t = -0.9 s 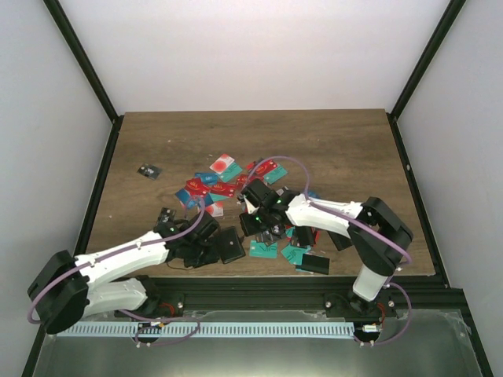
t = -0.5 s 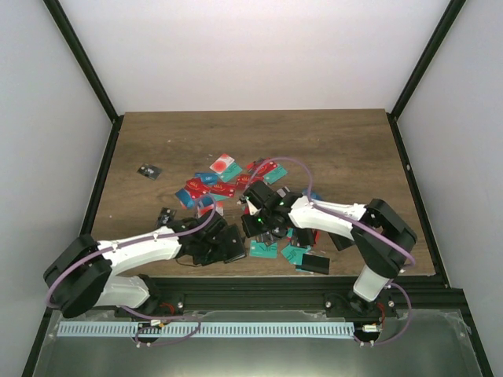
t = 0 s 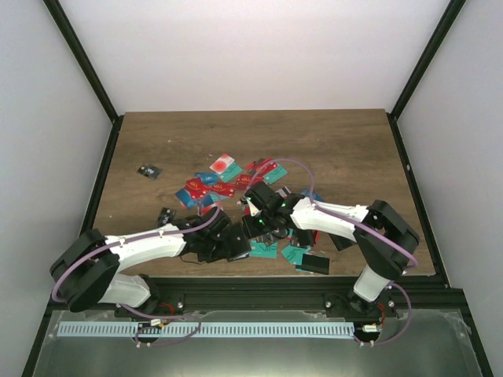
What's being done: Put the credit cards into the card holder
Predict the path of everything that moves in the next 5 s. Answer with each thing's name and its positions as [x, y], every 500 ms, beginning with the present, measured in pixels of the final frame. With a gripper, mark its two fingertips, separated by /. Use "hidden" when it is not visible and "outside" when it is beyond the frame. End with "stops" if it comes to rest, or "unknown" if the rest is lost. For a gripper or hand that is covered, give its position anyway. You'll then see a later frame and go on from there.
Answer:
robot's left gripper: [224, 256]/[232, 253] [222, 252]/[239, 248] [229, 248]/[243, 244] [233, 247]/[244, 243] [233, 247]/[245, 243] [224, 247]/[236, 243] [227, 245]/[235, 243] stops

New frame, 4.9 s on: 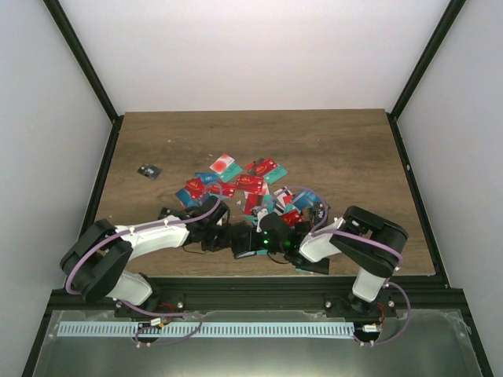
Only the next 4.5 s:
robot's left gripper: [230, 244]/[236, 242] [230, 244]/[235, 243] [228, 244]/[234, 243] [226, 243]/[231, 242] [223, 231]/[234, 229] [177, 184]/[202, 179] [149, 181]/[175, 179] [143, 184]/[168, 182] [143, 176]/[169, 174] [142, 174]/[170, 172]
robot's right gripper: [240, 239]/[240, 239] [242, 240]/[242, 240] [238, 239]/[242, 240] [241, 243]/[248, 245] [228, 210]/[244, 210] [263, 166]/[288, 165] [303, 176]/[333, 176] [318, 195]/[349, 192] [320, 168]/[348, 164] [328, 177]/[355, 174]

